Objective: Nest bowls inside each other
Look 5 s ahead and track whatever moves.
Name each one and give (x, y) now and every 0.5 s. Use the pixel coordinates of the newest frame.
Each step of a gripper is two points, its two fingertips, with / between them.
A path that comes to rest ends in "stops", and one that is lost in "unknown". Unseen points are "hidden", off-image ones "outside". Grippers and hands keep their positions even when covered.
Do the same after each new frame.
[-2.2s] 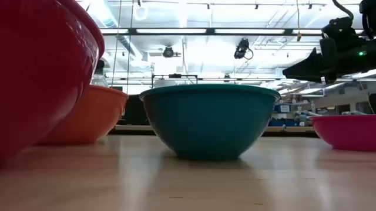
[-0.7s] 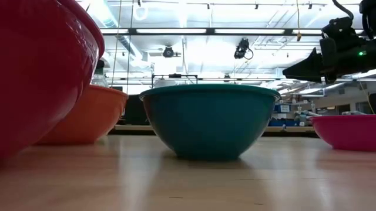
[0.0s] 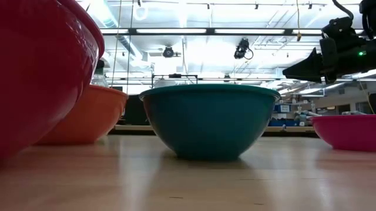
robot's left gripper: (101, 65)/(101, 65) (101, 61)/(101, 60) (100, 32)/(99, 30) (98, 27)/(98, 25) (98, 30)/(98, 28) (97, 27)/(97, 25) (99, 31)/(99, 26) (94, 29)/(94, 11) (97, 31)/(96, 13) (103, 47)/(106, 31) (89, 27)/(91, 11)
robot's right gripper: (282, 73)/(285, 76) (282, 73)/(285, 76) (282, 73)/(285, 76) (282, 73)/(285, 76) (282, 73)/(285, 75) (285, 27)/(286, 39) (254, 9)/(257, 20) (217, 19)/(222, 28) (181, 18)/(186, 26) (154, 23)/(158, 31) (120, 23)/(126, 33)

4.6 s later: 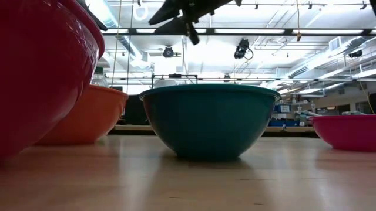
orange bowl: (73, 114) (73, 114) (73, 114) (73, 114) (73, 114) (73, 114) (85, 113) (92, 113) (94, 113) (98, 112) (105, 110)
robot's left gripper: (100, 45)/(104, 30) (89, 24)/(89, 7) (83, 18)/outside (79, 25)/(77, 5) (83, 28)/(84, 11) (85, 29)/(86, 13) (85, 30)/(86, 14) (85, 30)/(86, 14) (84, 29)/(86, 13) (84, 29)/(86, 13) (96, 7)/outside
robot's right gripper: (149, 24)/(153, 33) (113, 24)/(119, 33) (98, 34)/(107, 43) (109, 58)/(117, 65) (114, 65)/(128, 74) (121, 91)/(133, 97) (136, 107)/(147, 109) (137, 101)/(149, 102) (134, 98)/(146, 100) (139, 104)/(146, 107) (143, 105)/(144, 106)

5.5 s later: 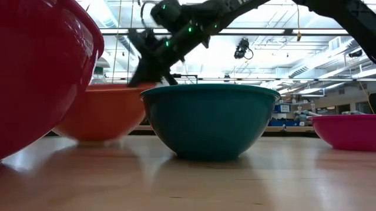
large red bowl: (35, 72) (32, 70) (28, 69) (28, 69) (28, 69) (29, 69) (54, 75) (67, 80) stops
orange bowl: (100, 111) (103, 87) (106, 63) (87, 38) (68, 14) (48, 23) hidden hidden hidden hidden hidden
teal bowl: (210, 120) (210, 120) (210, 120) (210, 120) (210, 120) (210, 120) (221, 120) (227, 121) stops
robot's left gripper: outside outside outside outside outside outside outside outside outside outside (96, 8)/outside
robot's right gripper: (128, 84)/(129, 84) (134, 63)/(134, 63) (136, 49)/(137, 49) (126, 0)/(126, 1) outside outside (97, 57)/(99, 59) (111, 71)/(113, 72) (102, 64)/(108, 70) (103, 39)/(120, 63) (172, 47)/(184, 59)

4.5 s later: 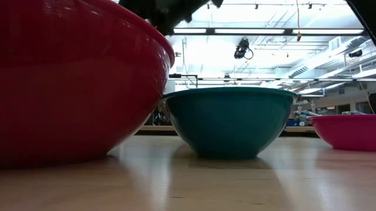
yellow-green bowl: hidden hidden hidden hidden hidden hidden hidden hidden (192, 98) (164, 47) (150, 11)
robot's left gripper: outside (96, 8)/outside (109, 40)/(113, 24) (130, 44)/(137, 32) (125, 46)/(132, 35) (124, 46)/(131, 36) (125, 47)/(132, 37) (127, 45)/(134, 34) (122, 32)/(128, 20) (116, 21)/(121, 9) (118, 18)/(124, 5)
robot's right gripper: (103, 39)/(120, 63) (172, 47)/(184, 59) (204, 48)/(210, 54) (210, 59)/(215, 66) (216, 91)/(224, 95) (225, 105)/(231, 108) (232, 128)/(237, 129) (228, 126)/(228, 126) (206, 100)/(206, 100) (176, 60)/(177, 60) (160, 34)/(160, 35)

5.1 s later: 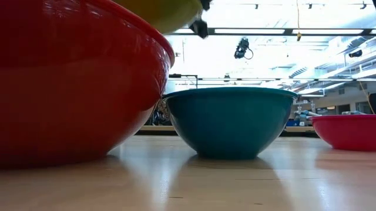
yellow-green bowl: (148, 5) (112, 12) hidden hidden hidden hidden hidden hidden hidden hidden hidden
robot's left gripper: (118, 18)/(124, 4) (119, 6)/outside outside outside (109, 10)/outside (101, 24)/(104, 8) (84, 56)/(87, 43) (89, 61)/(92, 50) (89, 79)/(91, 70) (93, 92)/(93, 84) (107, 73)/(107, 61)
robot's right gripper: (158, 26)/(158, 26) (130, 30)/(130, 31) (108, 85)/(110, 86) (104, 80)/(116, 90) (131, 43)/(149, 61) (163, 52)/(173, 58) (175, 42)/(182, 46) (178, 37)/(186, 45) (189, 52)/(196, 60) (191, 58)/(196, 64) (190, 58)/(194, 65)

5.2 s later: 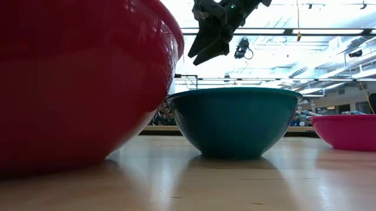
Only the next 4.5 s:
teal bowl: (234, 121) (234, 121) (234, 121) (234, 121) (234, 121) (236, 121) (241, 122) (233, 107) (197, 43) hidden
robot's left gripper: (105, 70)/(103, 57) (101, 86)/(98, 76) (118, 70)/(119, 59) (139, 39)/(144, 27) (138, 40)/(143, 31) (136, 43)/(141, 34) (136, 43)/(141, 34) (141, 18)/(145, 5) outside outside
robot's right gripper: (189, 57)/(194, 64) (189, 55)/(194, 63) (191, 52)/(192, 63) (208, 71)/(204, 86) (214, 73)/(208, 90) (242, 115)/(232, 122) (242, 130)/(235, 133) (221, 114)/(221, 114) (193, 61)/(193, 62) (153, 24)/(153, 24)

